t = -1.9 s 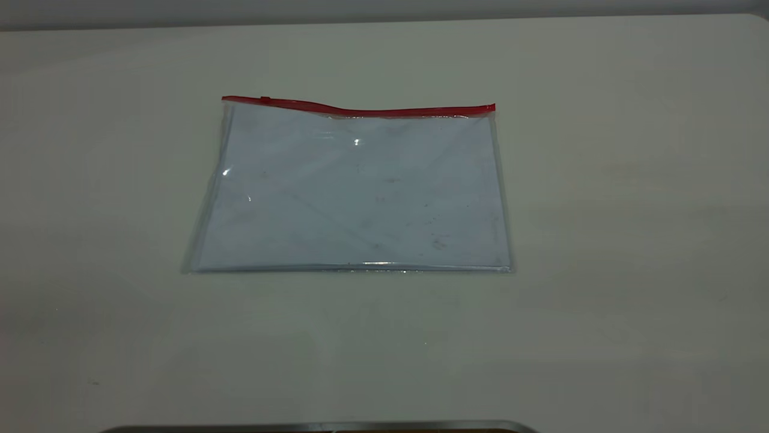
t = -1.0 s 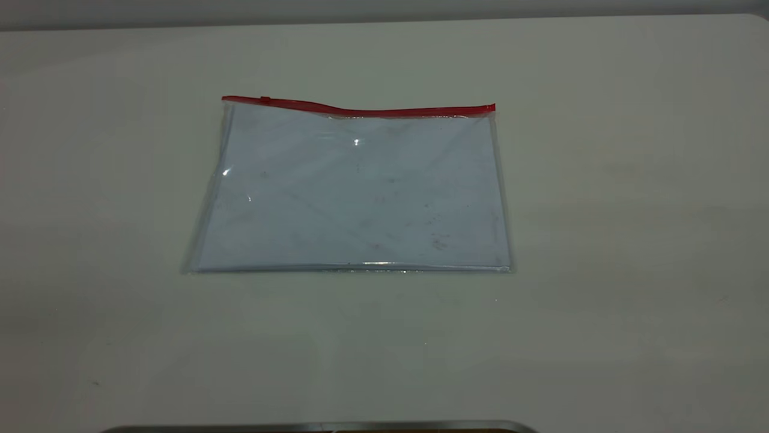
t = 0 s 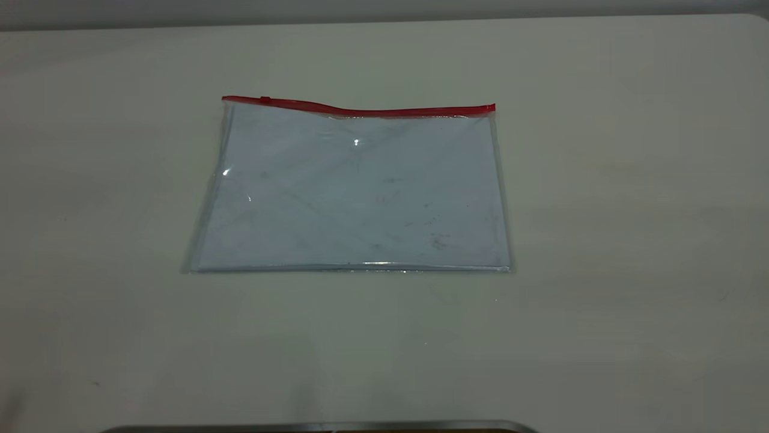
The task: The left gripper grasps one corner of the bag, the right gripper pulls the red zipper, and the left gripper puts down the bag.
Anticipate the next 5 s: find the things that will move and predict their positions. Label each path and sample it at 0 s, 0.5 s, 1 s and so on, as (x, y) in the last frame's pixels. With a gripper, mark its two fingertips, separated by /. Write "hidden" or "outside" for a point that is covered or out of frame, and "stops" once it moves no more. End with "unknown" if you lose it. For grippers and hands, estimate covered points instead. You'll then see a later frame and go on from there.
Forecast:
clear plastic bag with red zipper: (356, 189) (356, 189) (356, 189) (356, 189) (356, 189) (356, 188) (361, 182) (372, 183) (386, 237) (396, 246) (398, 250)
robot's left gripper: outside outside (100, 49)/(139, 31) (175, 77)/(204, 63) (207, 121)/(233, 108) (234, 135)/(259, 123) (275, 102)/(277, 102) (310, 81)/(309, 84) (362, 121)/(361, 124) (375, 127)/(373, 130) (380, 128)/(378, 131)
robot's right gripper: outside outside outside outside outside outside outside (742, 39)/outside (510, 94)/(539, 78) (422, 103)/(444, 88) (401, 105)/(423, 93)

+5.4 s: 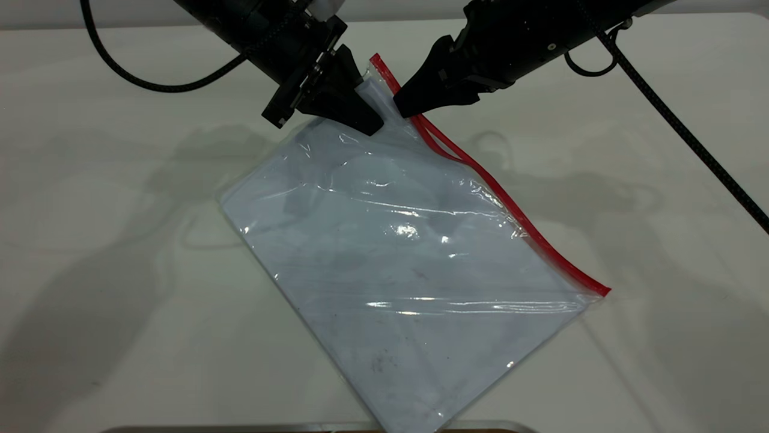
clear plastic bag with red zipper: (400, 253) (404, 253) (402, 253) (372, 216) (360, 204) (362, 211) (365, 218) stops
robot's left gripper: (381, 126)/(379, 129) (386, 120)/(384, 123) (387, 112)/(386, 115) (372, 66)/(371, 69) (335, 37)/(334, 40) (320, 47)/(319, 49) (317, 46)/(315, 52) outside/(290, 5) outside outside outside
robot's right gripper: (398, 103)/(414, 96) (404, 100)/(407, 99) (411, 110)/(413, 109) (433, 121)/(435, 120) (470, 153)/(472, 152) (552, 210)/(554, 209) (566, 217)/(575, 213) (538, 148)/(566, 136) outside outside outside

